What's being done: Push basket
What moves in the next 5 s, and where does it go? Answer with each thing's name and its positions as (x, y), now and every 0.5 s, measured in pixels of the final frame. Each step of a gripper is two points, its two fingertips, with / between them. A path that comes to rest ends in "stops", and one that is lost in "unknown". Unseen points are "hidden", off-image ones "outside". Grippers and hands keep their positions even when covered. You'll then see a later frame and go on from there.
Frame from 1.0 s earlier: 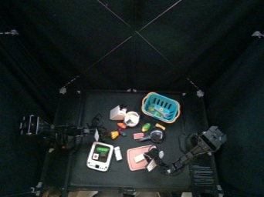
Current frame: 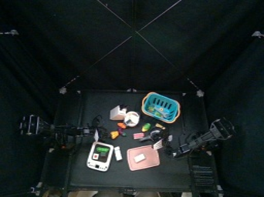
black toy frying pan: (155, 135) (155, 135) (155, 135) (151, 137) (148, 138) stops
robot's right gripper: (150, 136)/(154, 134) (157, 132)/(161, 130) (164, 130)/(168, 129) (161, 133)/(164, 132) (156, 134)/(160, 132) (157, 132)/(161, 130) (158, 129)/(162, 128) (158, 127)/(161, 126) (158, 123)/(162, 122) (156, 119)/(160, 118) (155, 116)/(159, 115)

